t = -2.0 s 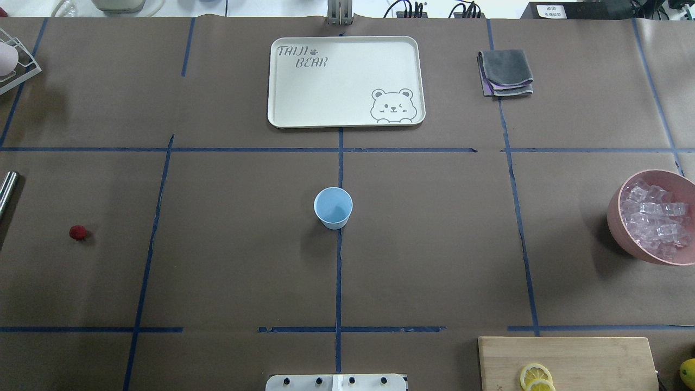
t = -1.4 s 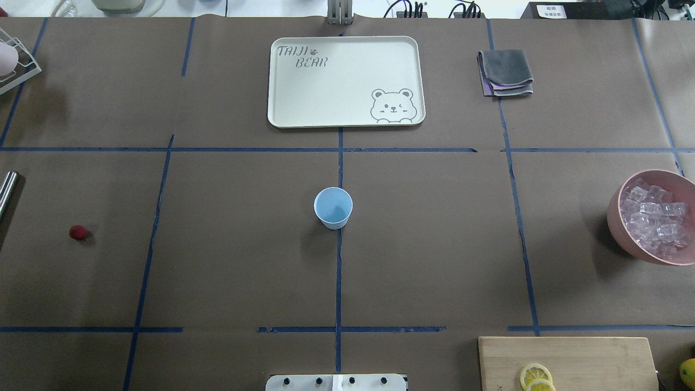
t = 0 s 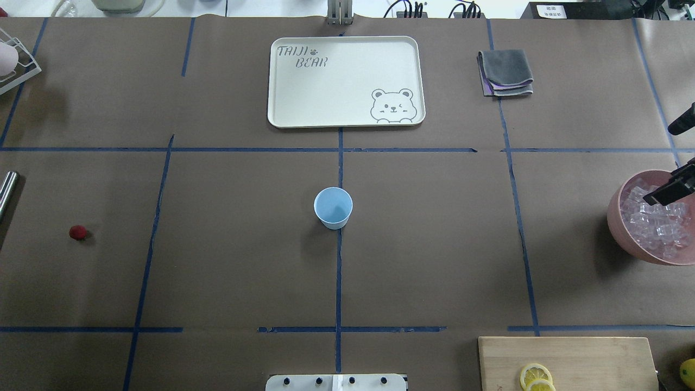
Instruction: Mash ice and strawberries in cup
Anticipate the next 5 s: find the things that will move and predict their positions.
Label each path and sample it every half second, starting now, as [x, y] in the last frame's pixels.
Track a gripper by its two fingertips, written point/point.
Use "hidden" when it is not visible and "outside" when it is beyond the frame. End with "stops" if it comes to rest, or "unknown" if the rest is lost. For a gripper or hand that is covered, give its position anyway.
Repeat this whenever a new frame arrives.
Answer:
clear ice cube A: [643, 215] [643, 215] [643, 215] [643, 213] [640, 203] [636, 180] [579, 151] [461, 160] [362, 183] [332, 203] hidden
robot's right gripper: [644, 203]/[669, 181] [640, 214]/[665, 192] [642, 218]/[664, 199] [643, 213]/[653, 204] [641, 204]/[650, 196] [640, 174]/[650, 166] [564, 151]/[577, 145] [450, 162]/[465, 159] [351, 182]/[366, 182] [324, 206]/[339, 205] [314, 208]/[347, 206]

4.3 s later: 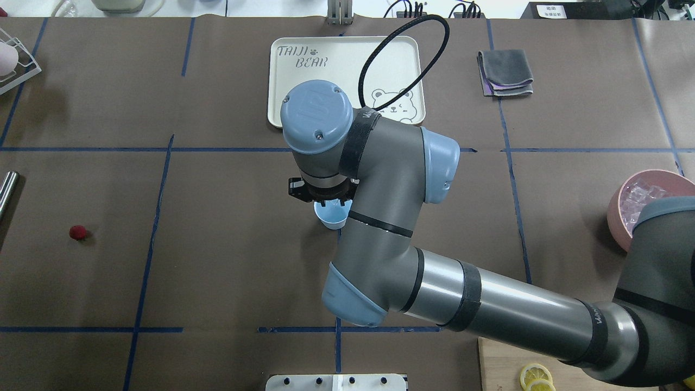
robot's right gripper: [326, 201]/[341, 201] [323, 209]/[340, 208] [310, 198]/[355, 195] [373, 167]/[417, 159] [488, 157]/[528, 142] [584, 177]/[619, 159] [651, 220]/[685, 202] [662, 227]/outside [658, 222]/outside [652, 228]/[692, 228] [648, 236]/[682, 233]

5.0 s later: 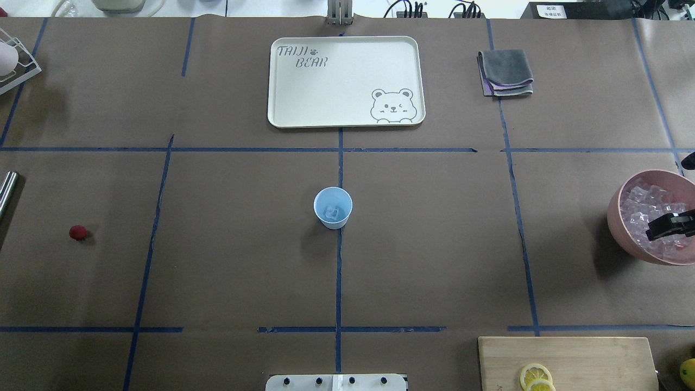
clear ice cube B: [655, 237] [655, 237] [658, 235] [654, 193] [581, 149] [466, 157] [395, 180] [349, 199] [332, 210] stops
robot's right gripper: [648, 236]/[682, 233] [650, 238]/[679, 233] [665, 230]/[677, 228] [657, 196]/[669, 193] [573, 147]/[585, 144] [456, 157]/[469, 155] [370, 185]/[383, 184] [335, 201]/[348, 201] [331, 207]/[343, 206] [321, 209]/[350, 208] [333, 180]/[377, 179]

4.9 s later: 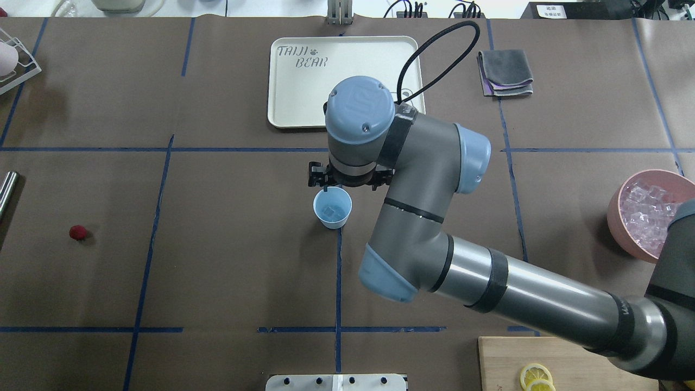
robot's right gripper: [326, 188]/[370, 187] [392, 139]/[436, 141] [540, 128]/[584, 126] [664, 166]/outside [677, 196]/outside [671, 213]/outside [666, 222]/outside [661, 216]/[686, 211] [660, 214]/[683, 209] [667, 215]/[681, 212] [672, 203]/[682, 201]

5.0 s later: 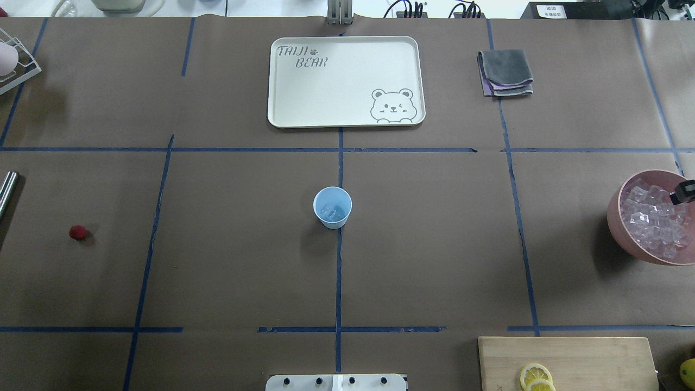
clear ice cube C: [674, 201] [608, 171] [526, 154] [413, 171] [356, 189] [342, 200] [329, 211] stops
robot's right gripper: [671, 201]/[681, 199] [618, 167]/[627, 164] [517, 153]/[527, 151] [402, 169]/[412, 169] [335, 193]/[345, 193] [324, 199]/[335, 199] [311, 197]/[353, 196] [357, 146]/[402, 147] [483, 117]/[526, 110] [620, 115]/[661, 103] outside

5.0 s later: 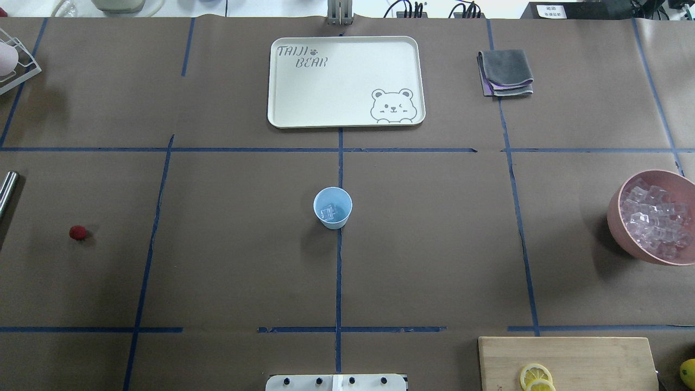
robot's left gripper: outside outside outside outside outside outside/[18, 186] [23, 199]/[62, 206] [40, 219]/[79, 226] [53, 231]/[88, 238] [67, 234]/[83, 237] [80, 220]/[92, 223]

